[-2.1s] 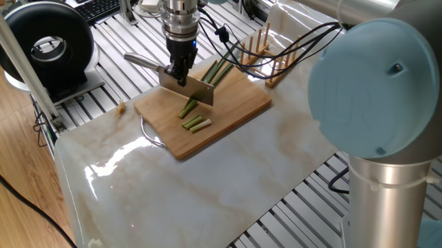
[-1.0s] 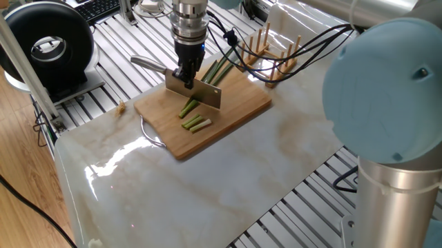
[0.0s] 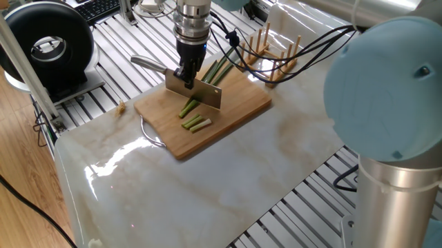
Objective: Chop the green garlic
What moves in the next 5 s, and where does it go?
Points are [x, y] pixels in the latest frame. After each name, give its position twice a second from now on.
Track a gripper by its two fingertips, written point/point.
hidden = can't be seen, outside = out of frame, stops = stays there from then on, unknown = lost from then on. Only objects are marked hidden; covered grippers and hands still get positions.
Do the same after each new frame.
gripper: [191, 88]/[191, 88] [190, 88]/[191, 88] [192, 88]/[192, 87] [191, 87]/[191, 87] [187, 89]/[188, 88] [187, 88]/[187, 88] [186, 84]/[186, 84] stops

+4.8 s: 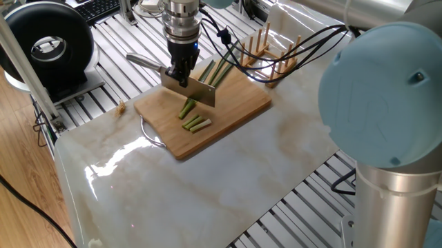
steel cleaver: [177, 82] [178, 83] [176, 82] [173, 81] [170, 80] [166, 79] [168, 80] [173, 83] [173, 83] [178, 83] [178, 84]
gripper: [183, 85]/[184, 85] [184, 85]/[185, 85] [183, 86]/[183, 86] [180, 84]/[181, 84] [175, 86]/[175, 85] [173, 83]/[173, 83] [174, 84]/[175, 83] [178, 85]/[179, 85] [179, 87]/[179, 87] [185, 86]/[185, 85] [183, 87]/[184, 87]

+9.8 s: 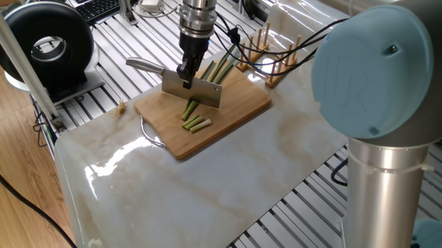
steel cleaver: [180, 85] [181, 85] [179, 85] [181, 83] [184, 82] [184, 82] [188, 82] [190, 80] [185, 77] [183, 75] [188, 79]
gripper: [191, 86]/[191, 86] [191, 85]/[191, 85] [187, 85]/[188, 85] [187, 86]/[187, 85] [190, 83]/[190, 83] [189, 85]/[190, 84] [191, 86]/[191, 86] [196, 82]/[197, 81] [190, 79]/[191, 79] [188, 75]/[188, 75] [194, 80]/[194, 79]

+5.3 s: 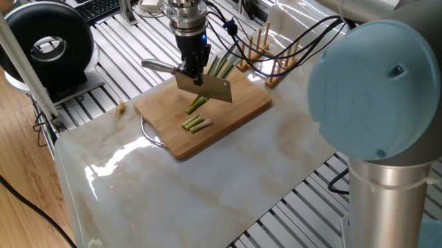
steel cleaver: [193, 82] [190, 86] [182, 89] [180, 87] [186, 79] [189, 78] [188, 80] [188, 81] [186, 82] [182, 84] [180, 82]
gripper: [199, 83]/[199, 83] [196, 87]/[196, 87] [186, 91]/[186, 91] [185, 88]/[186, 88] [190, 82]/[190, 81] [195, 80]/[195, 79] [194, 83]/[195, 83] [194, 84]/[194, 84] [193, 85]/[193, 84] [189, 86]/[189, 86] [187, 85]/[188, 85]

